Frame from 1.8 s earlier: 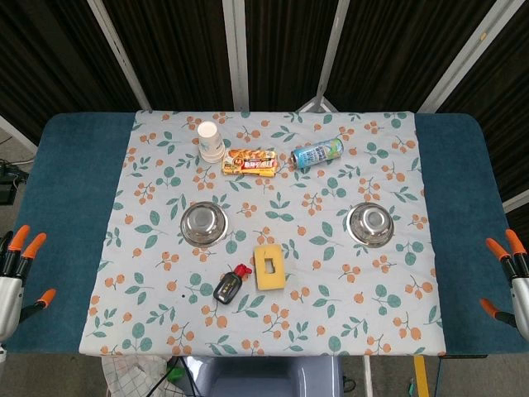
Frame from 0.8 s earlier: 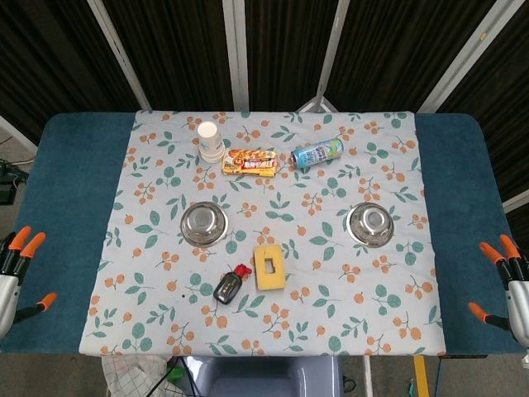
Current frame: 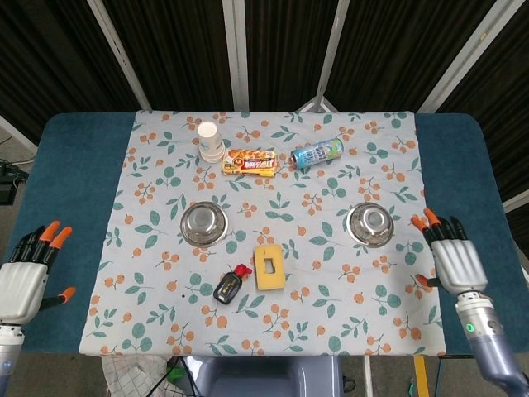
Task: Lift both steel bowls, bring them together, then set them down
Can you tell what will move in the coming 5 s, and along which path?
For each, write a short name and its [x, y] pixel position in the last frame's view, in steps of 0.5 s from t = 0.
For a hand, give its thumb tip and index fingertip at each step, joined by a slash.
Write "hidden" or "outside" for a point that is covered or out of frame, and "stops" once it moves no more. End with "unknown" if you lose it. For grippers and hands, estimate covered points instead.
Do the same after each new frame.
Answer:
steel bowl: [370, 225] [370, 225] [370, 225] [370, 226] [371, 227] [376, 229] [376, 230] [374, 229] [377, 222] [396, 215] [419, 208]
left robot hand: [74, 289]/[70, 228] [70, 292]/[64, 232] [64, 288]/[55, 228] [65, 288]/[56, 229] [66, 288]/[57, 229] [67, 288]/[59, 231] [67, 288]/[58, 232] [67, 288]/[60, 233] [85, 277]/[84, 222] [130, 253]/[139, 198] [180, 245]/[192, 195]
right robot hand: [417, 276]/[412, 218] [358, 256]/[355, 206] [355, 241]/[352, 191] [358, 242]/[357, 195] [361, 243]/[362, 199] [366, 245]/[366, 200] [368, 249]/[364, 207] [365, 246]/[362, 208] [369, 239]/[365, 201] [386, 233]/[384, 192] [408, 226]/[408, 183]

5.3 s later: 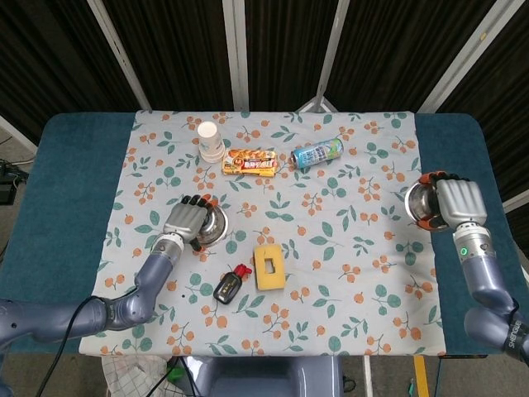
steel bowl: [204, 224] [205, 224] [207, 225] [209, 224] [219, 208] [222, 187] [220, 186] [238, 195] [253, 203] stops
steel bowl: [431, 204] [438, 203] [443, 203] [443, 198] [414, 187] [372, 179] [340, 185] [321, 191] [303, 197] [284, 202] [273, 203]
left robot hand: [203, 250]/[217, 201] [210, 248]/[222, 203] [215, 247]/[227, 205] [219, 244]/[228, 205] [230, 227]/[233, 188] [231, 207]/[229, 162] [227, 204]/[223, 159] [243, 213]/[238, 169] [259, 222]/[255, 176] stops
right robot hand: [418, 222]/[420, 179] [425, 221]/[427, 177] [430, 221]/[433, 177] [430, 217]/[433, 172] [401, 207]/[406, 162] [361, 198]/[365, 152] [331, 202]/[334, 157] [313, 208]/[315, 163] [295, 212]/[297, 168] [276, 219]/[279, 173] [264, 218]/[267, 172]

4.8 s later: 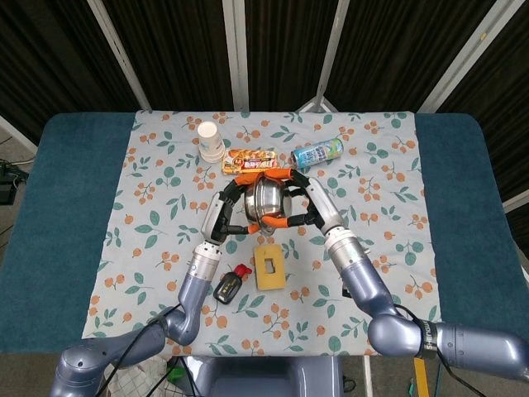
steel bowl: [258, 203] [254, 200] [237, 196] [236, 198] [247, 205] [233, 252] [212, 263] [204, 268] stops
steel bowl: [273, 203] [274, 202] [293, 190] [274, 203] [263, 203] [293, 191] [319, 185] [338, 193] [352, 209] [356, 221] [353, 223]
left robot hand: [261, 225]/[260, 176] [260, 222]/[257, 174] [245, 219]/[239, 170] [246, 222]/[240, 173] [254, 230]/[246, 182] [249, 218]/[243, 178] [214, 207]/[215, 165] [170, 213]/[175, 168] [132, 231]/[137, 183] [116, 240]/[120, 191] [115, 243]/[119, 192]
right robot hand: [263, 219]/[266, 173] [264, 217]/[269, 171] [283, 203]/[288, 160] [265, 217]/[268, 174] [254, 215]/[259, 172] [282, 208]/[287, 162] [309, 204]/[311, 158] [328, 213]/[327, 169] [342, 227]/[338, 187] [347, 237]/[343, 200] [346, 238]/[341, 193]

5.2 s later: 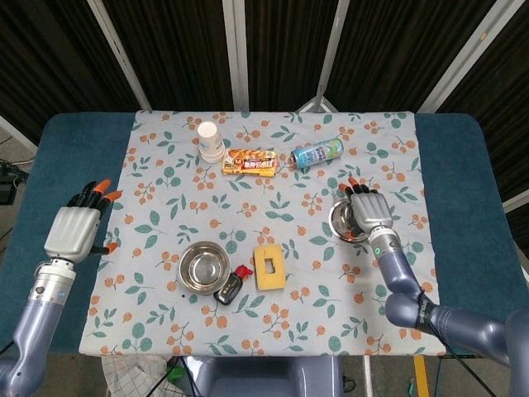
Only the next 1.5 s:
left robot hand: [116, 245]/[121, 193] [91, 262]/[90, 209] [70, 289]/[64, 234] [72, 302]/[67, 247]
right robot hand: [345, 236]/[341, 185] [380, 239]/[371, 183] [430, 279]/[424, 215] [460, 318]/[456, 251]

